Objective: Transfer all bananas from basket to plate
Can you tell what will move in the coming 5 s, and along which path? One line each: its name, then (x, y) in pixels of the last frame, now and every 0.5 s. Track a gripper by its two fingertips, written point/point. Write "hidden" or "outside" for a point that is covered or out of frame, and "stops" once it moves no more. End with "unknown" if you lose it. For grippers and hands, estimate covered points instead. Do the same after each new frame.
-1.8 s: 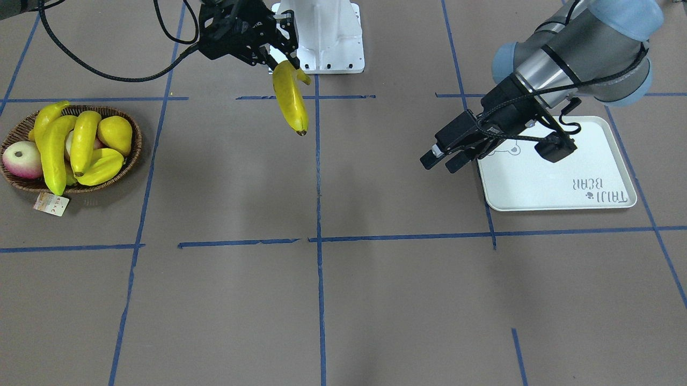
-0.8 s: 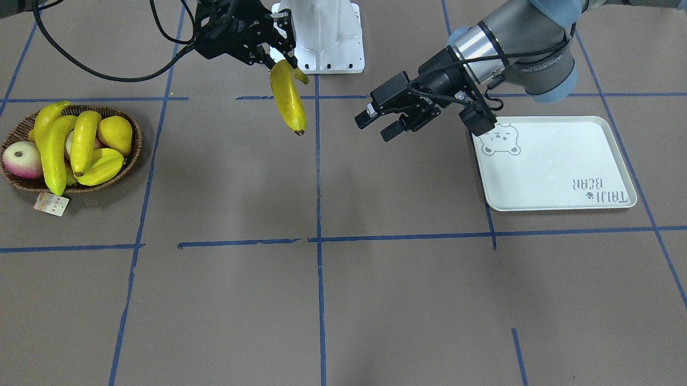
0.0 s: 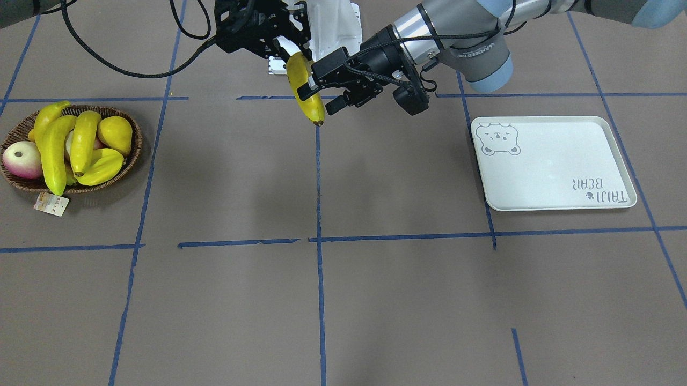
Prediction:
yellow banana with dark tip: (305, 89) (305, 88) (305, 88) (307, 88) (378, 106) (457, 127) (519, 143) (555, 153) (591, 163) (598, 165) (598, 166)
robot's left gripper: (326, 110)/(300, 96) (314, 102)/(291, 90) (304, 99)/(295, 93) (306, 99)/(296, 94) (342, 127)/(331, 126) (443, 143)/(430, 144) (528, 159)/(516, 162) (575, 177)/(564, 182) (604, 181)/(592, 186) (609, 174)/(596, 181) (606, 171)/(574, 185)
robot's right gripper: (311, 58)/(294, 65) (313, 58)/(296, 65) (313, 58)/(297, 65) (321, 47)/(286, 63) (313, 39)/(272, 60) (289, 55)/(247, 73) (281, 64)/(240, 79) (281, 65)/(240, 80) (280, 66)/(239, 81) (280, 66)/(239, 81) (258, 74)/(216, 86)

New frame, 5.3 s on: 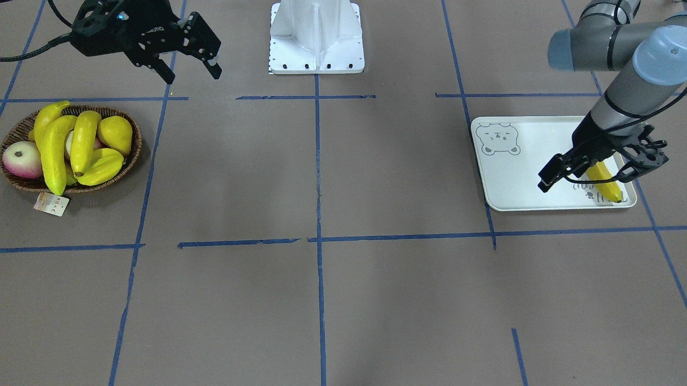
yellow banana: (84, 142) (84, 142) (84, 142) (84, 142) (84, 142) (84, 142) (84, 142) (82, 142) (78, 142) (72, 138) (66, 133)
robot's left gripper: (573, 176)/(542, 188) (489, 171)/(459, 184) (457, 166)/(428, 178) (449, 165)/(419, 176) stops
robot's right gripper: (218, 77)/(174, 82) (151, 89)/(105, 91) (135, 96)/(88, 95) (125, 99)/(77, 101) (116, 107)/(70, 113) (112, 113)/(68, 119) (109, 115)/(65, 121) (105, 117)/(69, 122) (97, 121)/(65, 124) (88, 124)/(69, 125) (87, 123)/(67, 125)

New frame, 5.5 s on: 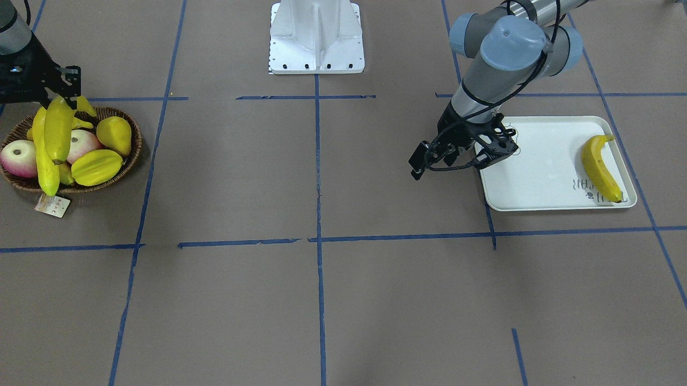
yellow banana: (60, 128) (116, 123) (169, 118) (215, 110) (261, 102) (297, 95) (299, 94) (302, 93) (350, 108) (418, 130) (486, 153)
robot's left gripper: (445, 164)/(415, 176) (440, 164)/(410, 175) (397, 154)/(369, 157) (347, 130)/(322, 127) (323, 118)/(296, 111) (313, 113)/(285, 106) (301, 107)/(281, 102) (298, 107)/(285, 104) (312, 121)/(300, 118) (382, 157)/(370, 159) (485, 172)/(474, 177)
robot's right gripper: (74, 106)/(53, 108) (113, 94)/(93, 99) (190, 95)/(172, 102) (257, 93)/(241, 101) (289, 79)/(273, 88) (305, 70)/(289, 80) (306, 70)/(291, 80) (310, 66)/(292, 77) (316, 50)/(279, 74) (297, 50)/(259, 73) (278, 64)/(239, 84)

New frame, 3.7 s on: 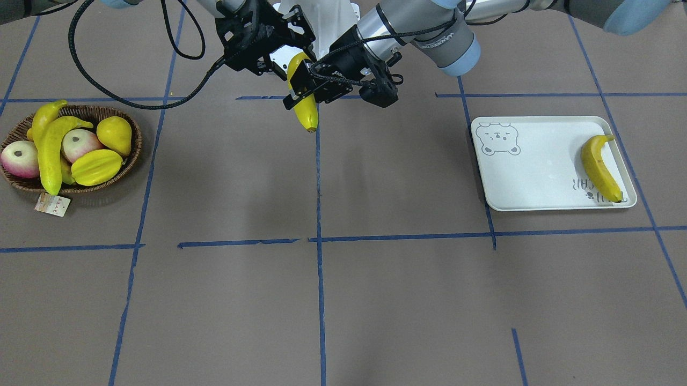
yellow banana: (303, 92) (371, 115) (439, 137) (498, 156) (522, 160) (546, 165) (568, 168) stops
robot's left gripper: (298, 108)/(286, 105) (326, 132)/(315, 131) (413, 164)/(401, 167) (511, 171)/(500, 176) (561, 167)/(549, 173) (573, 170)/(561, 176) (584, 170)/(557, 178) (577, 161)/(542, 168) (540, 158)/(507, 167) (502, 154)/(470, 164) (493, 152)/(461, 162)
robot's right gripper: (315, 60)/(287, 77) (313, 48)/(275, 73) (289, 55)/(251, 77) (275, 67)/(236, 86) (271, 72)/(232, 91) (268, 74)/(230, 91) (259, 79)/(220, 95) (211, 88)/(172, 99) (149, 106)/(111, 106) (96, 119)/(54, 118) (66, 134)/(24, 134)

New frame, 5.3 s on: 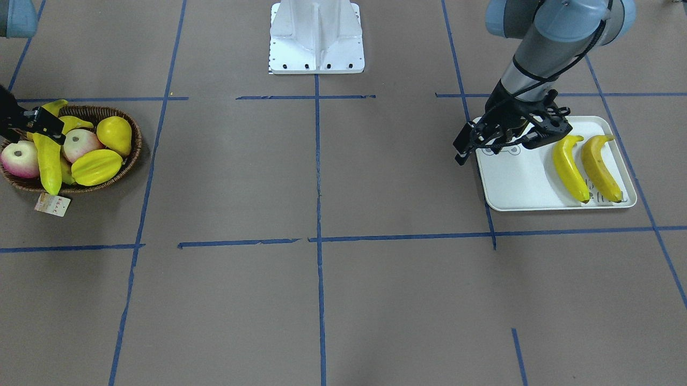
greenish-yellow banana: (50, 152) (50, 152) (50, 152) (52, 152) (53, 150) (56, 142) (93, 141) (157, 138) (228, 130) (298, 121) (303, 118)
robot's left gripper: (492, 152)/(459, 162) (490, 152)/(458, 161) (490, 152)/(458, 161) (490, 151)/(458, 161) (490, 151)/(457, 161) (490, 151)/(457, 161) (489, 152)/(456, 161) (454, 150)/(420, 156) (383, 133)/(351, 134) (345, 127)/(313, 126) (335, 121)/(303, 118)
robot's right gripper: (62, 141)/(20, 140) (68, 140)/(27, 139) (74, 139)/(34, 138) (76, 138)/(37, 138) (71, 138)/(47, 138) (72, 132)/(54, 133) (84, 123)/(66, 127) (188, 132)/(170, 139) (272, 122)/(254, 128) (302, 109)/(285, 116) (311, 103)/(294, 110)

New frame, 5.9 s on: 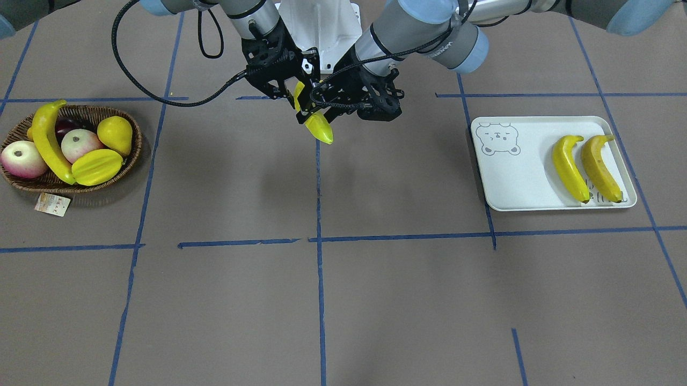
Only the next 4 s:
greenish-yellow banana: (312, 114) (328, 121) (344, 127) (378, 135) (485, 147) (516, 154) (526, 159) (534, 163) (534, 163)
robot's left gripper: (323, 120)/(299, 119) (317, 123)/(305, 122) (322, 127)/(310, 126) (381, 153)/(369, 154) (491, 164)/(478, 166) (531, 164)/(519, 167) (536, 164)/(523, 168) (547, 160)/(516, 168) (536, 153)/(503, 158)
robot's right gripper: (315, 100)/(297, 107) (317, 96)/(299, 104) (325, 82)/(287, 99) (312, 73)/(274, 91) (302, 79)/(264, 95) (298, 82)/(259, 98) (297, 83)/(258, 99) (292, 86)/(252, 101) (219, 96)/(177, 106)

